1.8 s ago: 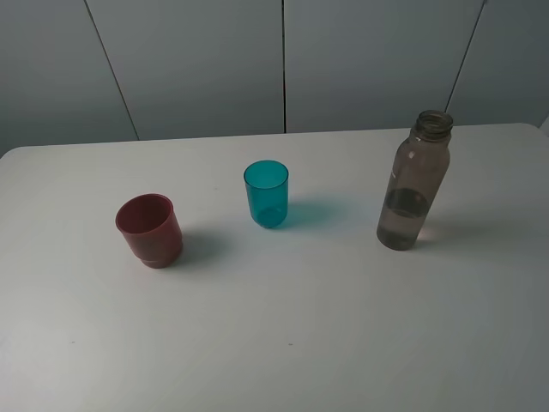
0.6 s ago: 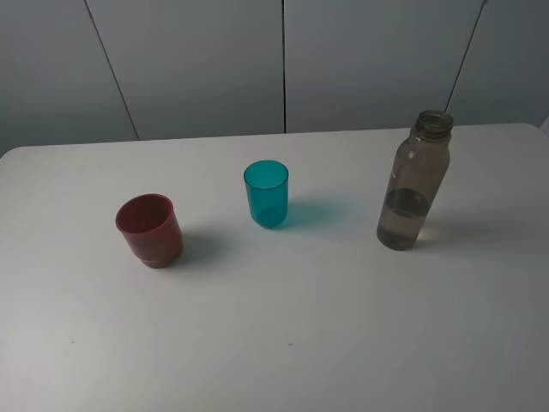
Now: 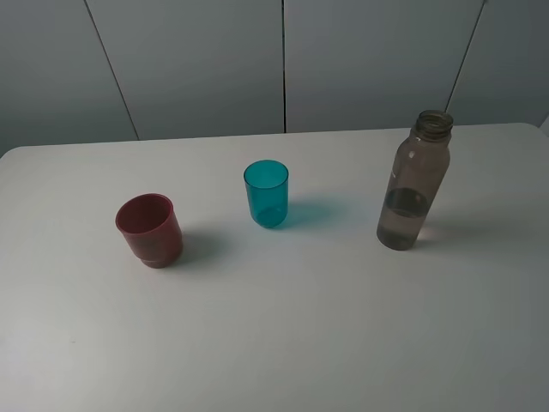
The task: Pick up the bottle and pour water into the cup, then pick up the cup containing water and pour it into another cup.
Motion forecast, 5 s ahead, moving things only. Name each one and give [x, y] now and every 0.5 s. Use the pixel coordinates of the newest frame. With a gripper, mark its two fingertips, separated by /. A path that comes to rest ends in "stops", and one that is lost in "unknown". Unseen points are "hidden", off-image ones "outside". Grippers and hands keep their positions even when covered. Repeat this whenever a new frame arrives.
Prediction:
black robot gripper: outside [509, 134]/[513, 116] [480, 167]/[482, 152] [450, 199]/[451, 188] [436, 219]/[434, 208] [419, 233]/[418, 224] [397, 232]/[419, 218] [389, 223]/[414, 208] [382, 215]/[410, 198] [375, 208]/[405, 190] [369, 206]/[400, 188]

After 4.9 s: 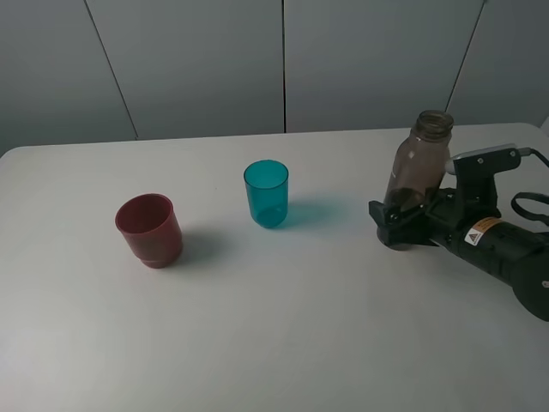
smoky transparent bottle: [415, 181] [415, 181] [415, 181] [415, 181] [413, 178] [417, 158] [415, 127] [373, 92] [326, 96] [323, 108] [334, 111]
black robot gripper: [370, 208]/[401, 189] [367, 199]/[399, 181] [366, 199]/[398, 181] [365, 199]/[397, 180] [372, 198]/[391, 186] [374, 180]/[390, 171] [369, 154]/[385, 146] [336, 125]/[352, 121] [301, 130]/[315, 122] [305, 140]/[319, 128] [321, 141]/[334, 127]

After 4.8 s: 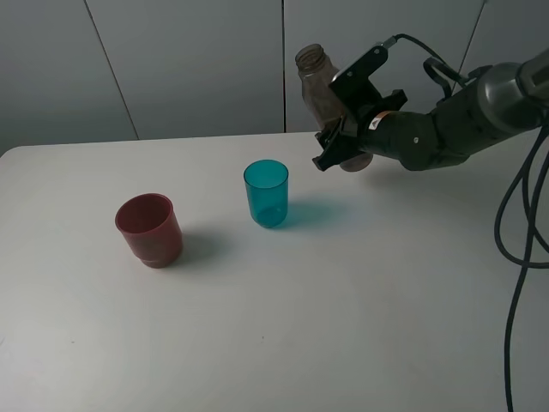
smoky transparent bottle: [334, 108] [335, 115] [334, 121] [331, 125] [331, 123] [332, 122] [333, 120] [330, 122] [326, 122] [324, 118] [324, 118]
black robot gripper: [317, 138]/[331, 126] [325, 144]/[337, 127] [330, 148]/[340, 128] [330, 150]/[338, 126] [334, 146]/[340, 121] [339, 141]/[341, 115] [344, 137]/[342, 110] [342, 137]/[339, 109] [338, 136]/[336, 109] [336, 132]/[333, 104] [336, 130]/[330, 101]

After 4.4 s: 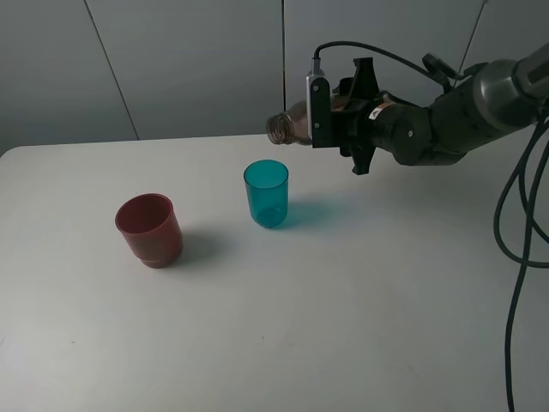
smoky transparent bottle: [324, 118] [324, 118] [323, 118] [323, 118] [324, 117] [325, 116] [325, 114] [325, 113] [322, 107] [318, 99] [312, 97]
black robot gripper: [336, 132]/[334, 105] [336, 130]/[331, 102] [336, 128]/[327, 99] [336, 126]/[324, 96] [338, 124]/[324, 94] [340, 121]/[324, 92] [341, 118]/[324, 88] [342, 116]/[323, 86] [340, 109]/[318, 81] [336, 98]/[312, 73] [331, 92]/[303, 69]

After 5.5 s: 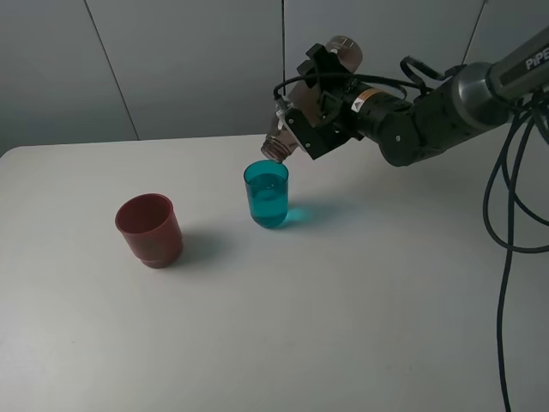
smoky transparent bottle: [311, 98] [338, 93] [365, 87] [385, 91] [389, 106] [387, 111] [389, 115] [386, 117] stops
black robot gripper: [330, 93]/[301, 70] [338, 100]/[327, 84] [346, 108]/[354, 97] [354, 118]/[374, 111] [360, 129]/[379, 122] [356, 133]/[378, 125] [349, 137]/[378, 126] [349, 140]/[381, 127] [359, 145]/[391, 132] [365, 150]/[399, 136] [343, 169]/[379, 149]

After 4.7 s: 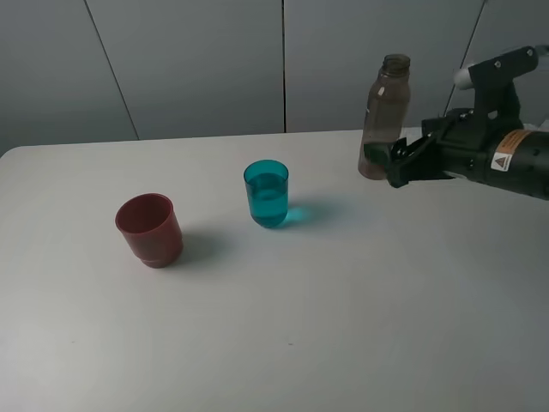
black robot gripper: [365, 151]/[401, 136] [326, 183]/[363, 158] [288, 215]/[325, 180] [267, 220]/[304, 183] [260, 214]/[296, 178] [253, 213]/[289, 177] [248, 214]/[284, 178] [245, 217]/[279, 179] [241, 214]/[275, 176] [238, 211]/[272, 173] [236, 211]/[270, 174]

